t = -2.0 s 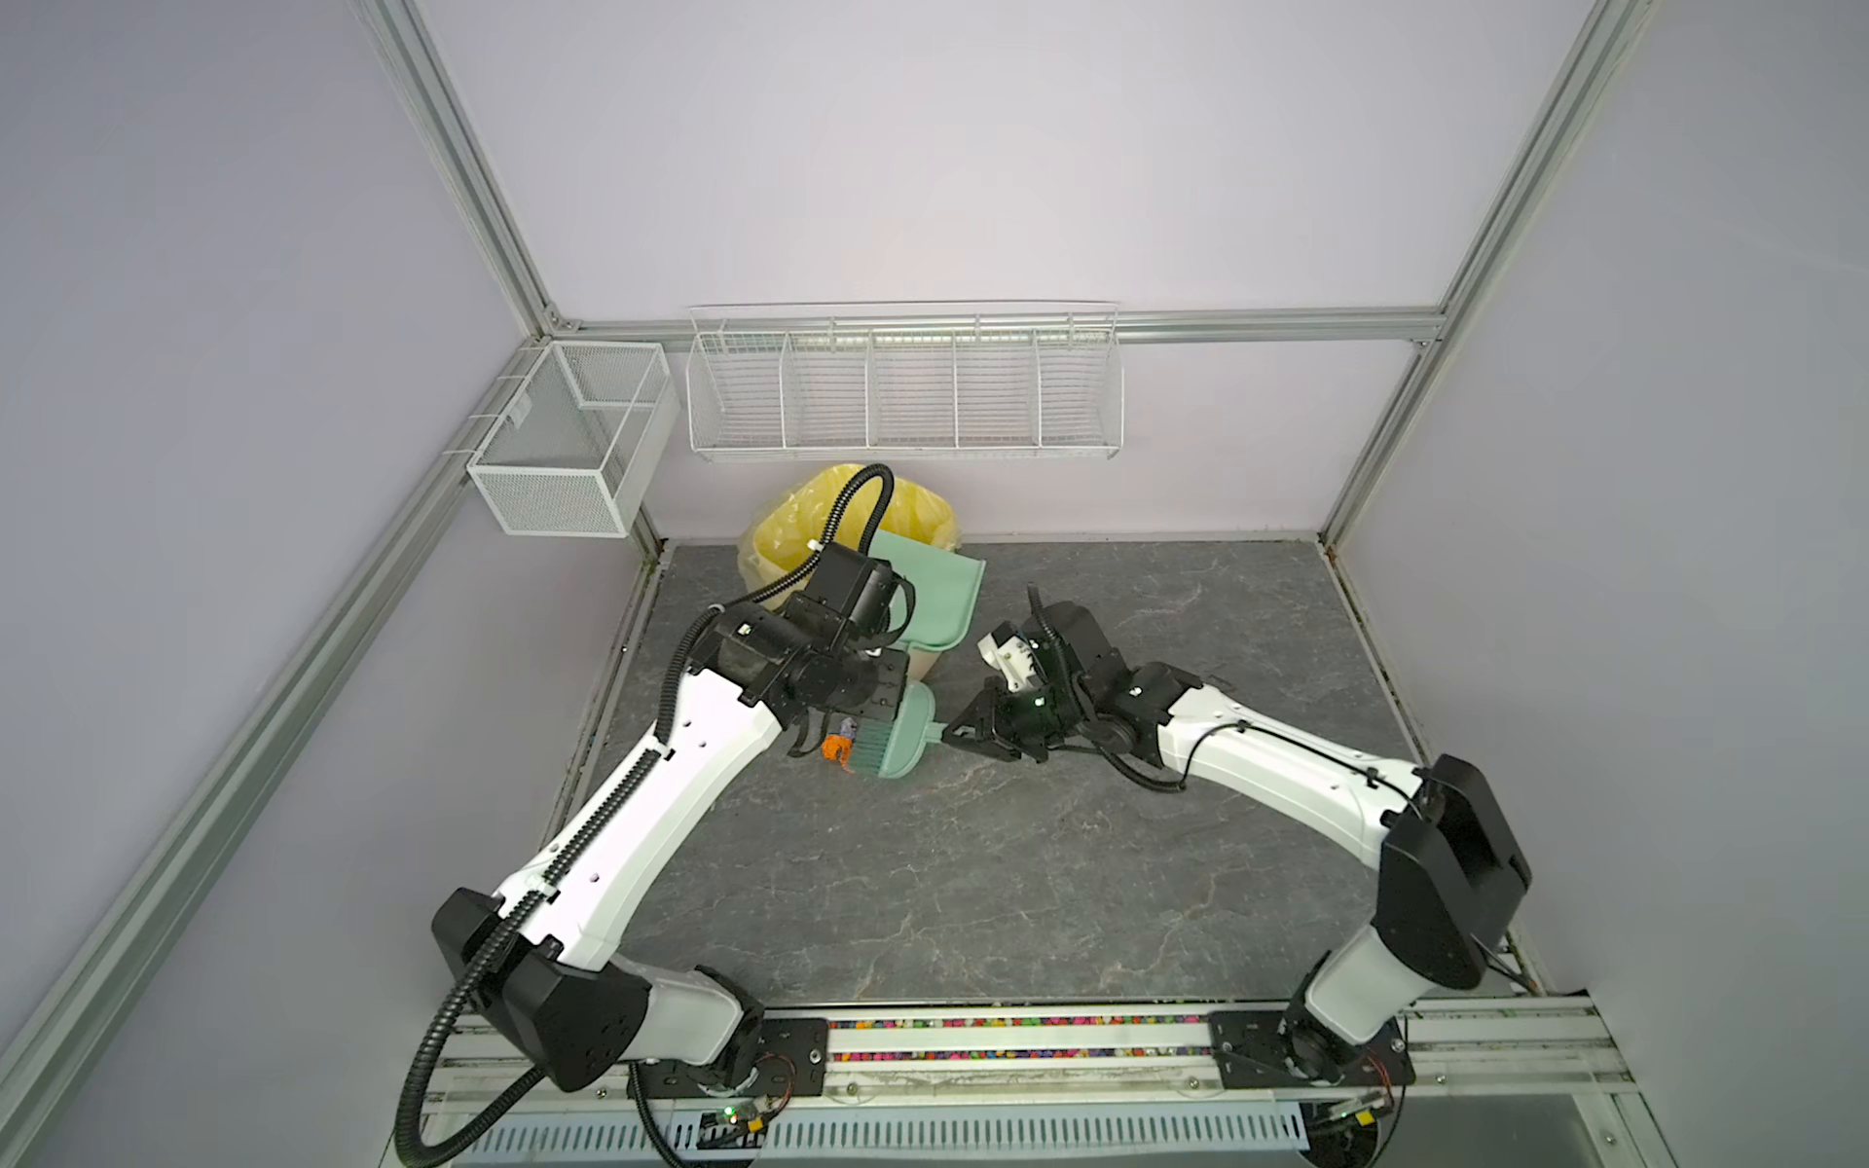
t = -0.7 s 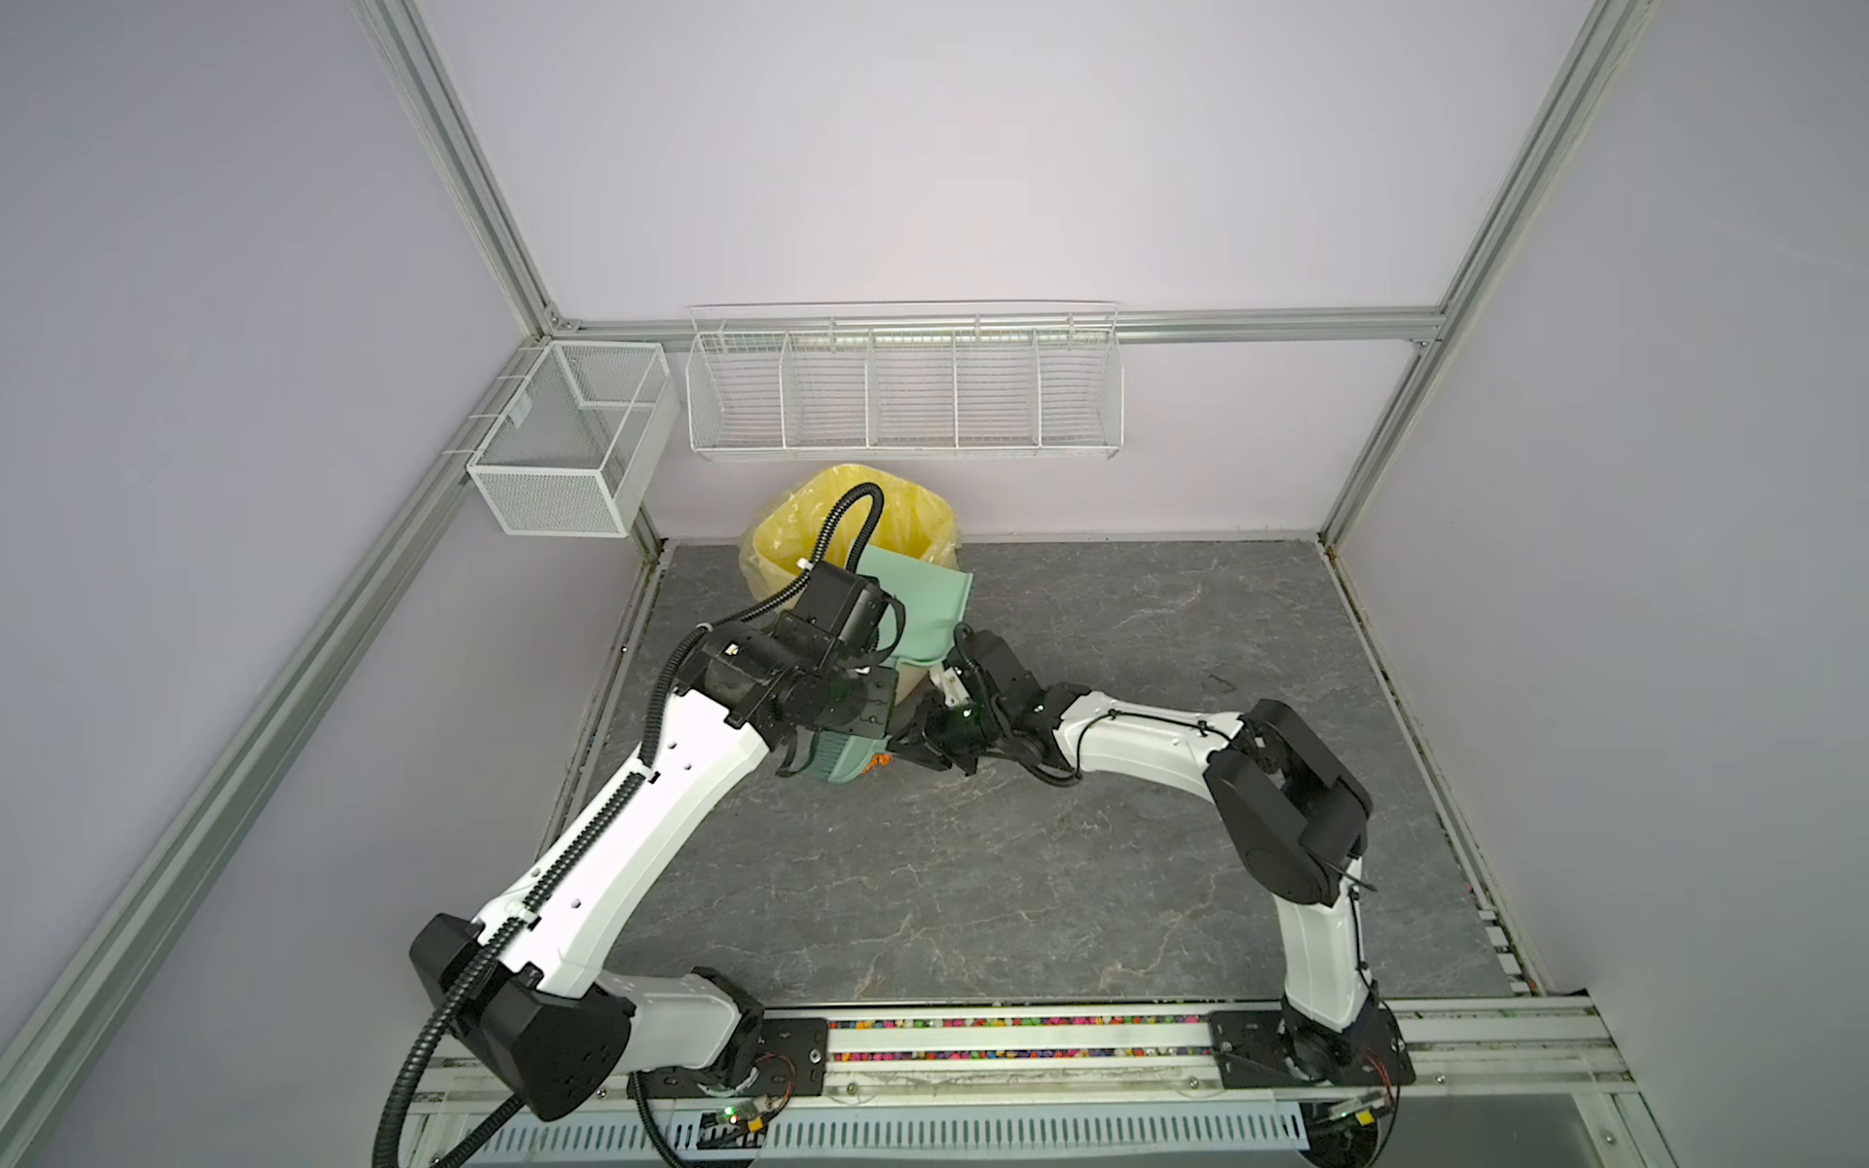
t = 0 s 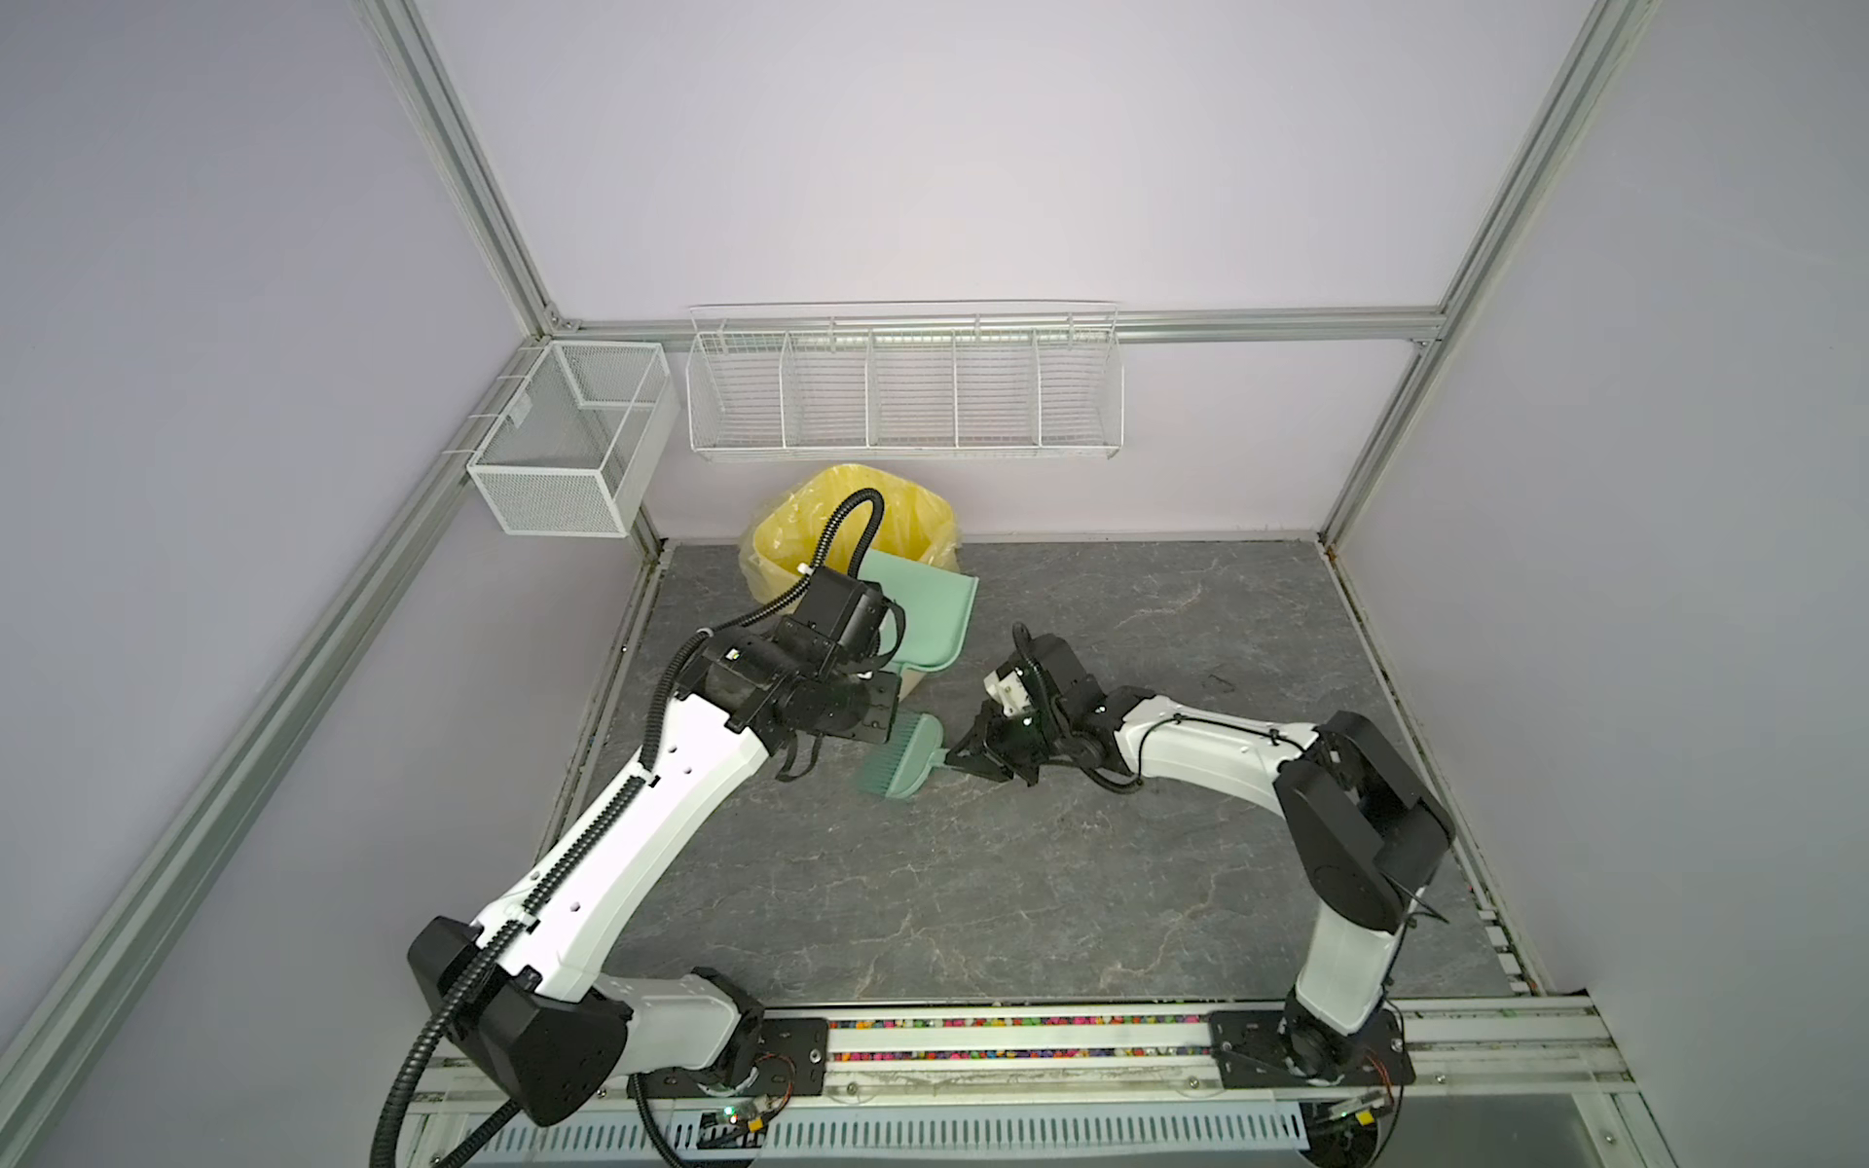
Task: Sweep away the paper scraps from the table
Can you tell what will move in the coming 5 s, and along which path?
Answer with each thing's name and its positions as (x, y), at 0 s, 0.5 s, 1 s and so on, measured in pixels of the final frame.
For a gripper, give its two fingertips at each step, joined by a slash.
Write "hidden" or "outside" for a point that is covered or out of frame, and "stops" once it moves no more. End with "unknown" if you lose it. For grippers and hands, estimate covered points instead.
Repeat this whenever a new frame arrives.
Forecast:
green dustpan: (917, 619) (934, 631) (965, 655) (989, 669) (1003, 722) (1011, 762) (1015, 788) (1016, 812) (1015, 834) stops
green hand brush: (911, 756) (987, 751) (1034, 734) (1075, 704) (1115, 688) (1137, 682) (1124, 672) (1102, 661) (1088, 668) (1074, 691) (1054, 723)
left gripper: (879, 680)/(897, 686) (896, 690)/(914, 696) (925, 704)/(943, 712) (948, 716)/(966, 725) (960, 761)/(975, 772) (967, 798)/(982, 808) (971, 826)/(986, 835) (969, 849)/(984, 857) (967, 867)/(981, 875) stops
right gripper: (946, 750)/(949, 765) (1024, 743)/(1027, 755) (1072, 728)/(1075, 742) (1111, 703)/(1114, 718) (1144, 688)/(1147, 703) (1162, 682)/(1165, 696) (1144, 665)/(1149, 679) (1120, 644)/(1127, 656) (1100, 645)/(1110, 654) (1079, 665)/(1091, 671) (1057, 697)/(1069, 705)

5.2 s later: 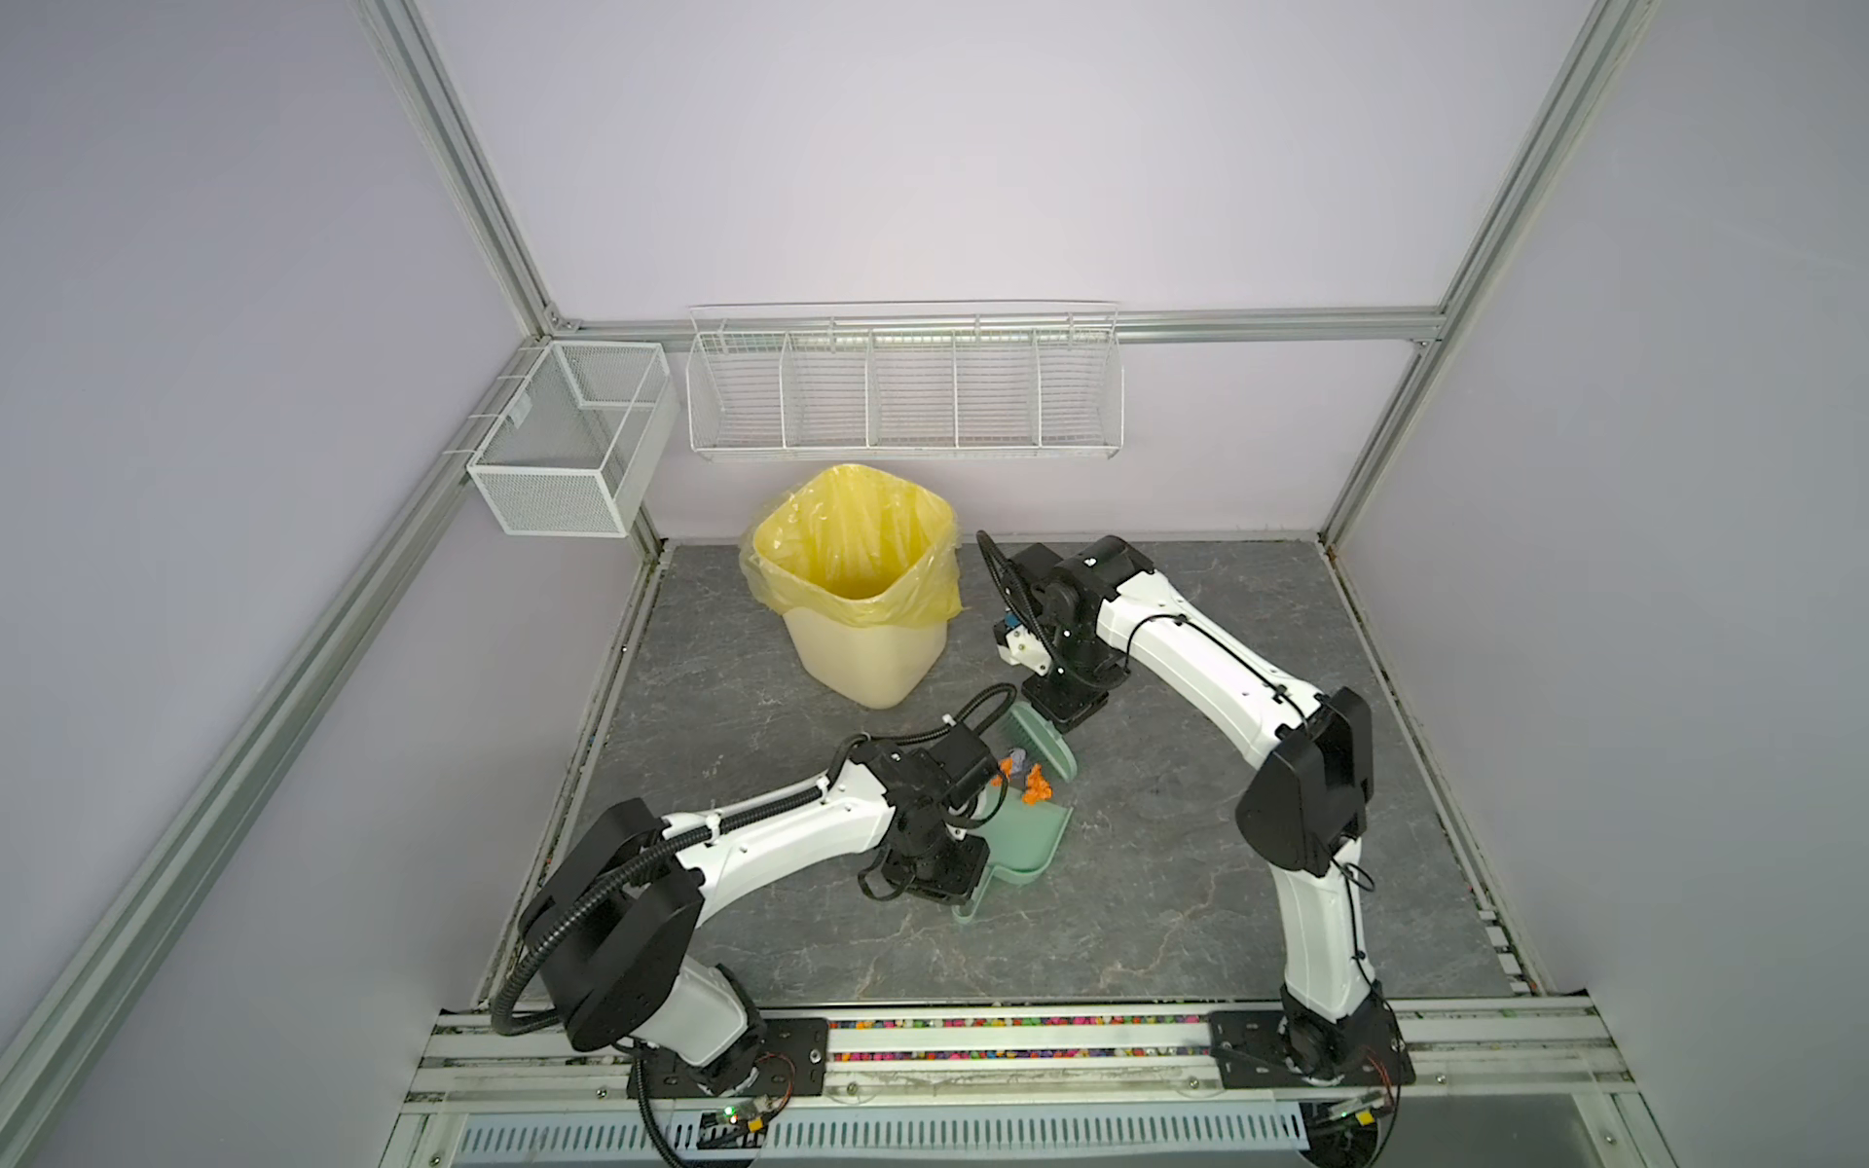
green dustpan: (1016, 841) (1014, 835) (1010, 835) (1010, 835) (1010, 835) (1008, 829) (1008, 806) (1017, 755) (1024, 702) (1019, 664) (996, 611)
green hand brush: (1046, 736) (1038, 756) (1040, 750) (1010, 701) (1008, 750) (1019, 750) (1037, 677) (1071, 657) (1113, 649) stops
orange paper scraps: (1028, 780) (1014, 819) (1002, 850) (1005, 850) (1005, 850) (1005, 841) (1002, 821) (1012, 772) (1021, 724) (1016, 687) (997, 635)
left gripper: (972, 873)/(987, 882) (967, 870)/(982, 879) (964, 870)/(978, 879) (964, 870)/(978, 879) (964, 870)/(978, 879) (964, 864)/(978, 873) (964, 841)/(978, 850) (974, 794)/(989, 803) (984, 742)/(1001, 751) (978, 712)/(996, 721) (957, 664)/(974, 673)
right gripper: (1048, 710)/(1060, 718) (1052, 729)/(1063, 739) (1063, 727)/(1072, 739) (1031, 683)/(1040, 695) (1022, 727)/(1034, 739) (1040, 733)/(1048, 745) (1060, 672)/(1066, 686) (1095, 658)/(1097, 673) (1139, 654)/(1139, 669) stops

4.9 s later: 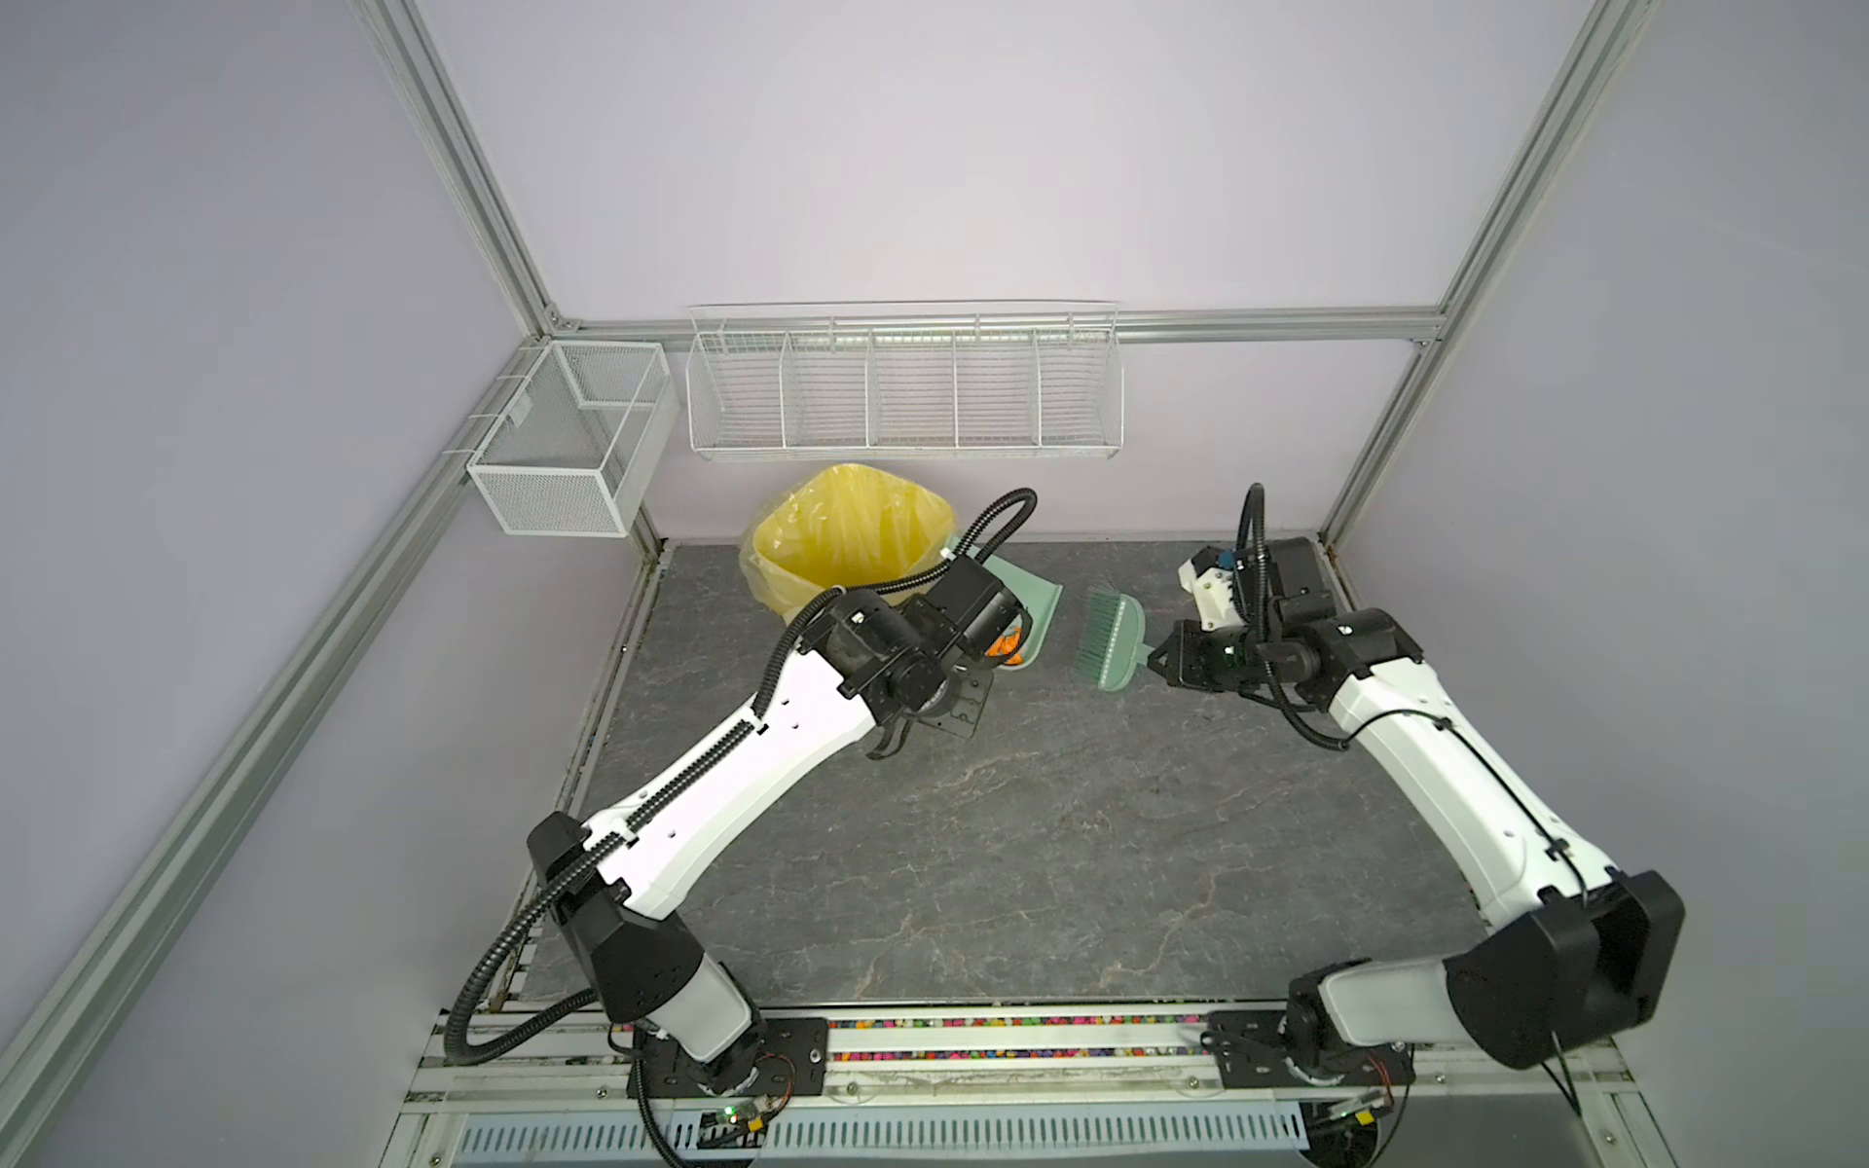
green dustpan: (1005, 619) (943, 555) (856, 517) (810, 491) (802, 484) (818, 496) (815, 502) (819, 496) (855, 495) (906, 498) (971, 518)
green hand brush: (1118, 642) (1116, 650) (1116, 657) (1117, 661) (1122, 664) (1130, 668) (1133, 663) (1133, 663) (1139, 662) (1147, 661) (1168, 655)
orange paper scraps: (1005, 642) (950, 583) (879, 543) hidden hidden (835, 529) hidden hidden hidden hidden hidden
left gripper: (964, 672)/(981, 680) (912, 615)/(930, 621) (841, 581)/(859, 587) (817, 563)/(833, 569) (808, 554)/(821, 562) (800, 559)/(810, 572) (777, 557)/(786, 572) (779, 553)/(788, 568) (822, 558)/(833, 571) (885, 568)/(900, 579) (951, 586)/(968, 595)
right gripper: (1148, 654)/(1148, 669) (1145, 662)/(1145, 676) (1145, 666)/(1145, 680) (1146, 671)/(1146, 686) (1152, 677)/(1152, 691) (1162, 682)/(1160, 696) (1168, 681)/(1165, 695) (1168, 683)/(1165, 697) (1174, 682)/(1170, 696) (1182, 679)/(1177, 694) (1204, 674)/(1198, 688)

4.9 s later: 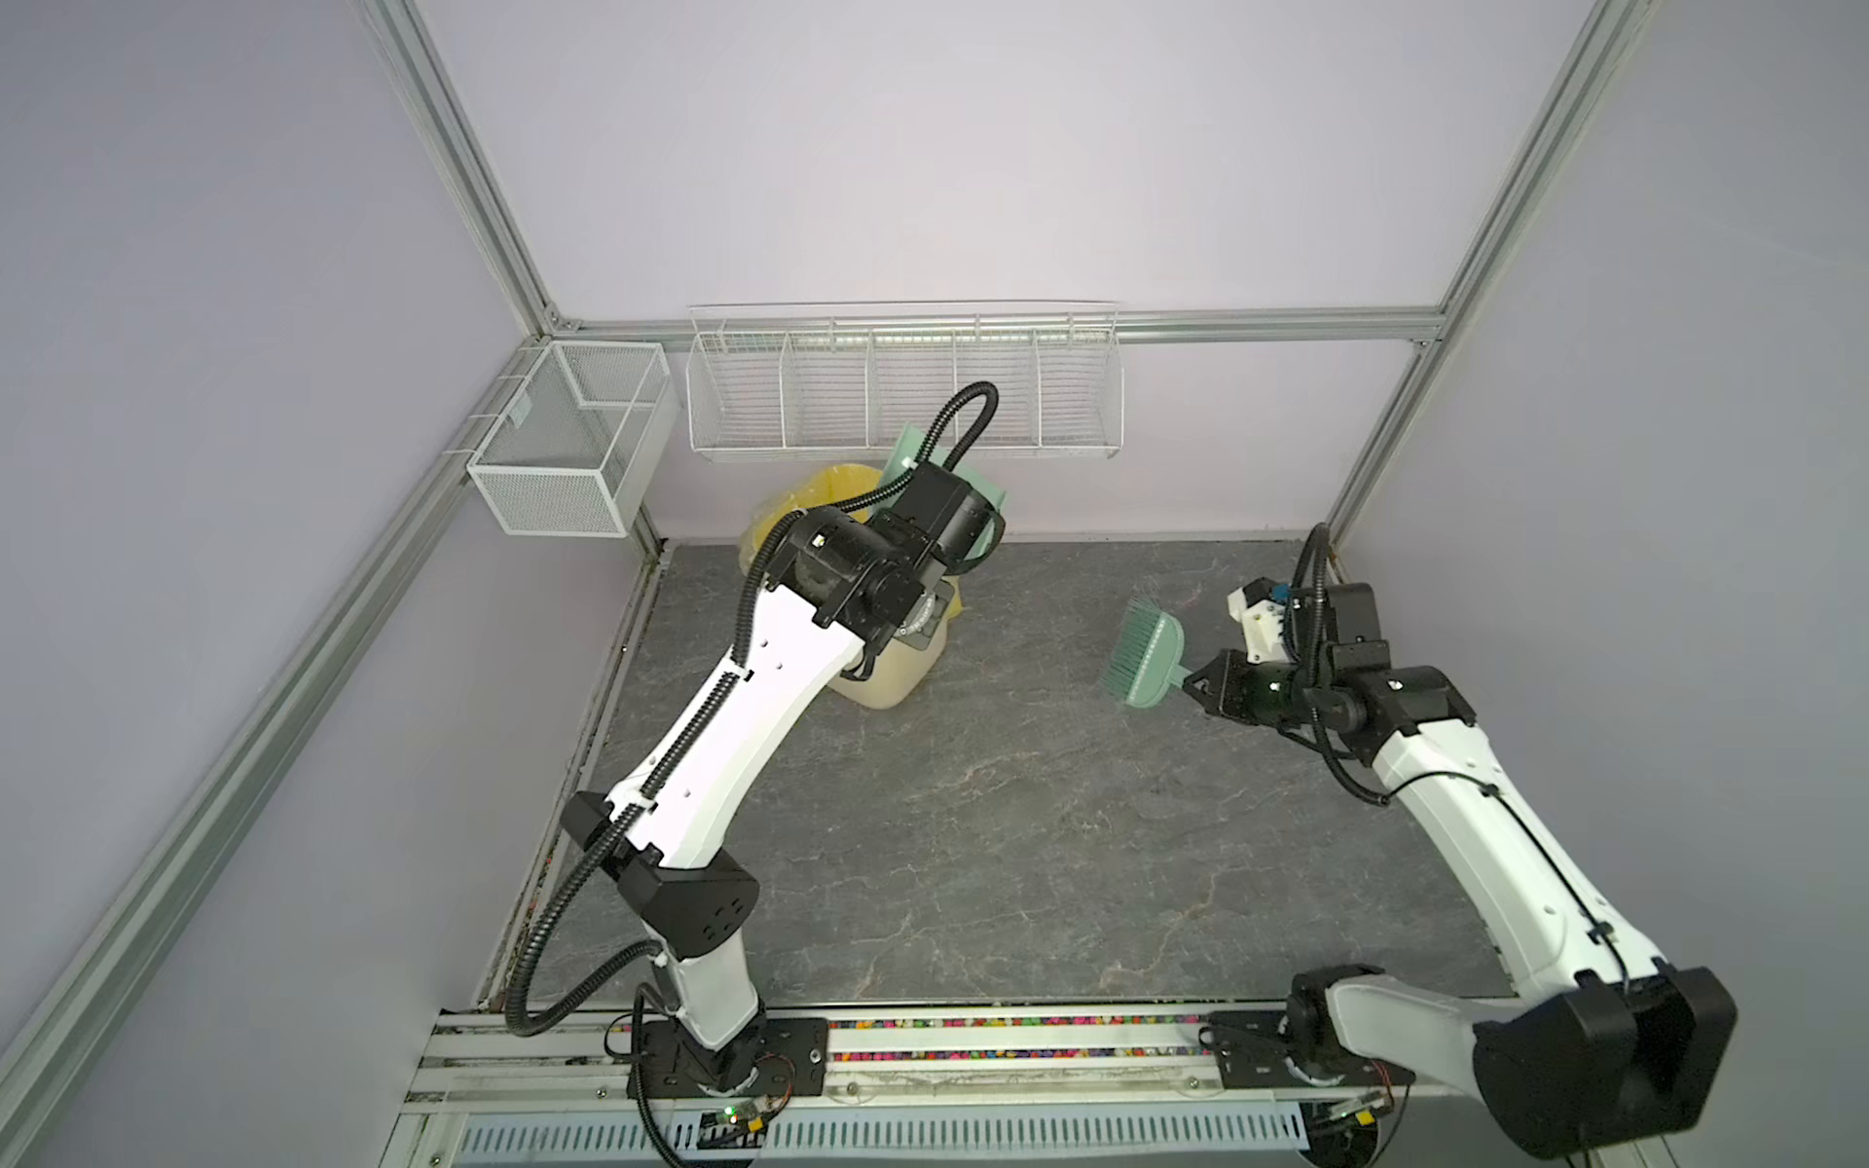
green dustpan: (943, 499) (1048, 570) (1088, 617) (1103, 655) (1098, 665) (1090, 666) stops
green hand brush: (1154, 660) (1207, 640) (1231, 619) (1229, 614) (1203, 618) (1162, 619) (1121, 637) (1105, 649) (1096, 661) stops
left gripper: (932, 575)/(949, 584) (1005, 614)/(1020, 625) (1043, 651)/(1057, 661) (1061, 685)/(1076, 694) (1061, 694)/(1077, 701) (1054, 694)/(1071, 700) (1048, 695)/(1066, 701) (1040, 670)/(1041, 703) (1021, 663)/(1013, 711) (986, 673)/(979, 722) (901, 682)/(921, 713)
right gripper: (1188, 677)/(1183, 692) (1245, 665)/(1239, 677) (1265, 651)/(1258, 663) (1262, 649)/(1253, 661) (1235, 649)/(1226, 661) (1196, 646)/(1187, 658) (1154, 654)/(1148, 666) (1133, 660)/(1129, 674) (1121, 666)/(1121, 684) (1124, 674)/(1142, 715) (1157, 674)/(1185, 715)

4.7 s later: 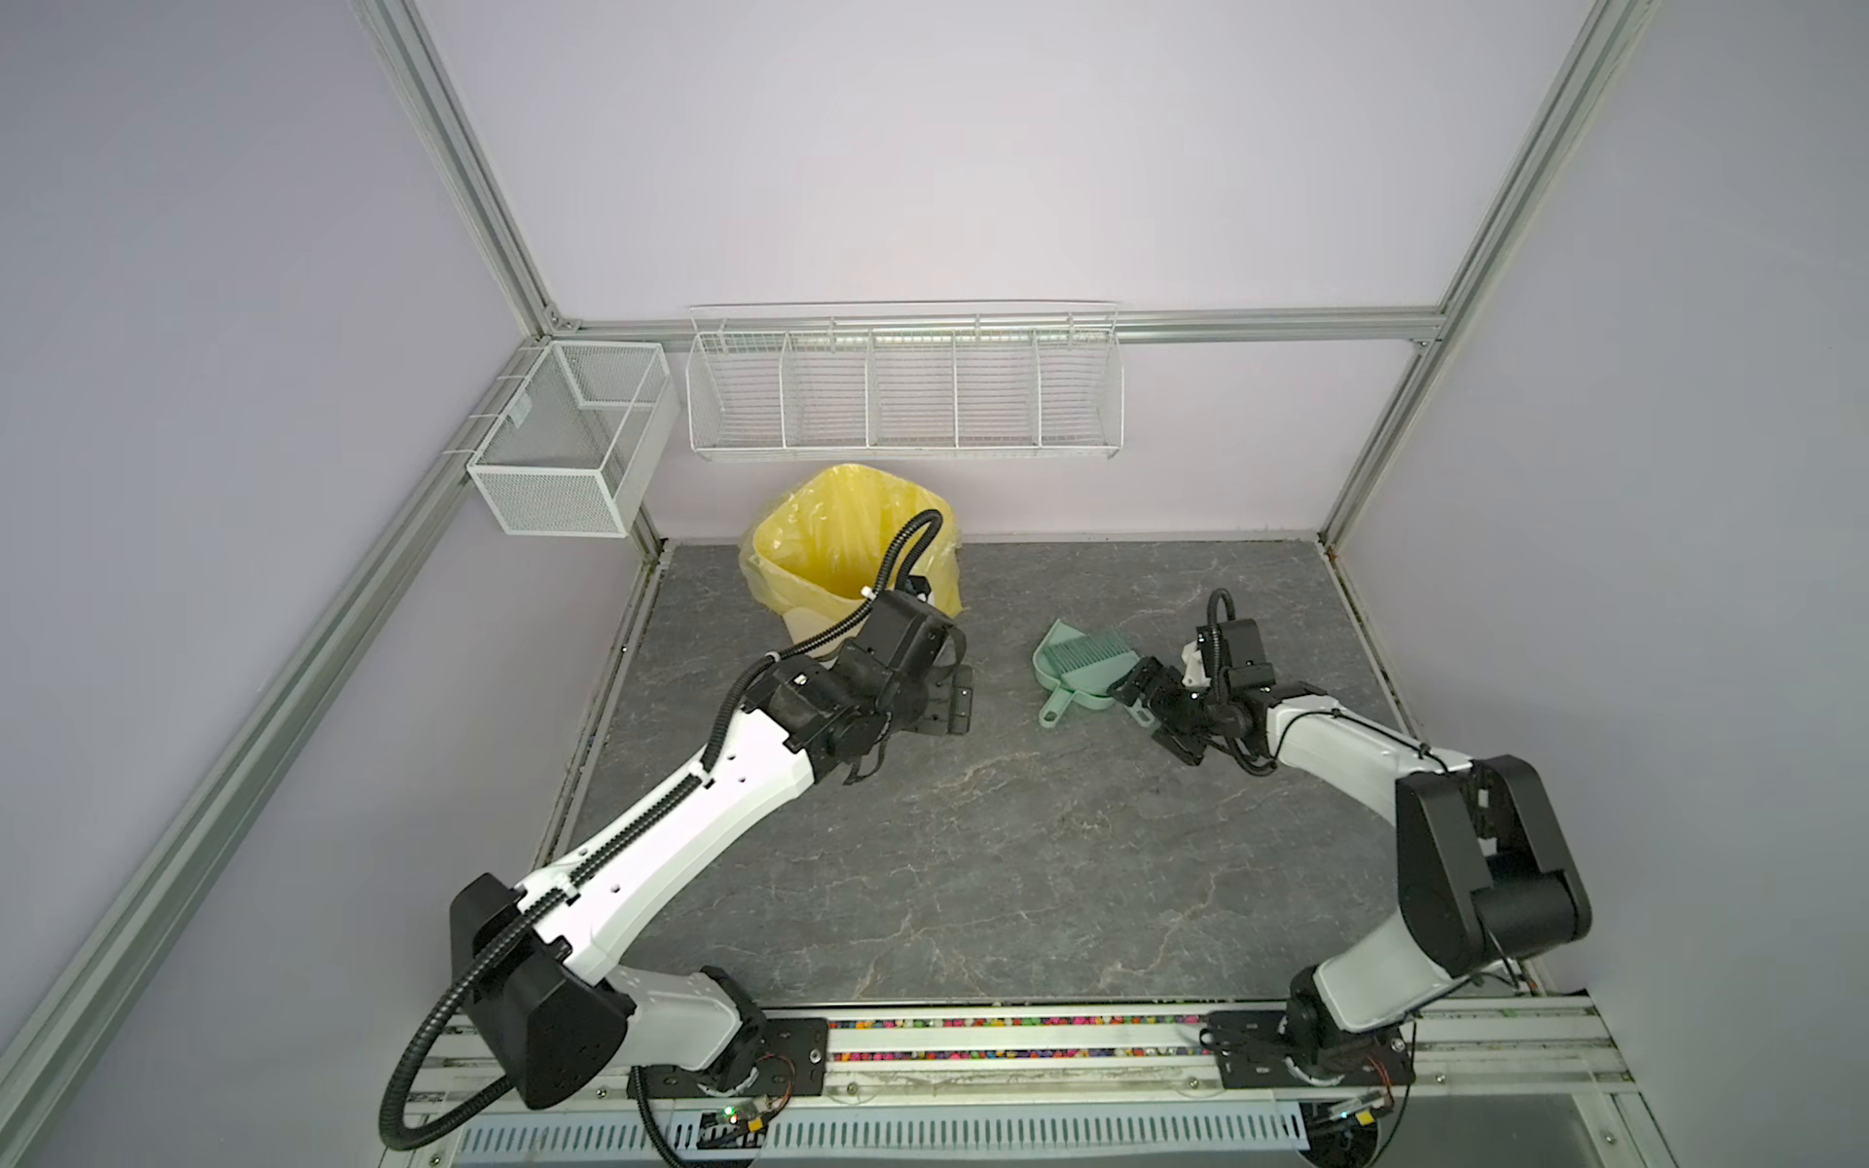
left gripper: (970, 677)/(964, 727) (855, 686)/(893, 704) (739, 703)/(816, 703) (682, 716)/(776, 702) (681, 712)/(774, 686) stops
right gripper: (1127, 677)/(1157, 733) (1177, 671)/(1204, 704) (1214, 670)/(1238, 695) (1230, 673)/(1249, 700) (1238, 683)/(1253, 710) (1255, 695)/(1299, 718) (1272, 706)/(1345, 726) (1278, 714)/(1376, 732) (1247, 708)/(1348, 728) (1235, 703)/(1331, 720) (1231, 700)/(1328, 716)

